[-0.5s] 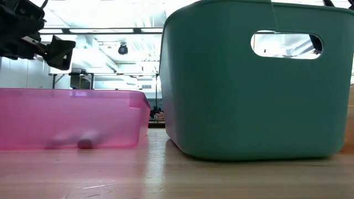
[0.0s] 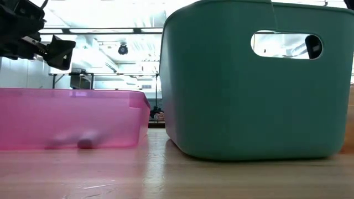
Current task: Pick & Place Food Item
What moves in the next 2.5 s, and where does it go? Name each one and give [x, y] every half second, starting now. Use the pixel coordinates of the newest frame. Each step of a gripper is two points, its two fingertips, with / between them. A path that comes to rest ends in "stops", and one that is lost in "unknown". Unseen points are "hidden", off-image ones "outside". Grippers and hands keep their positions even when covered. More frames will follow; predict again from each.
robot's right gripper: outside/[319, 30] outside/[319, 42] stops

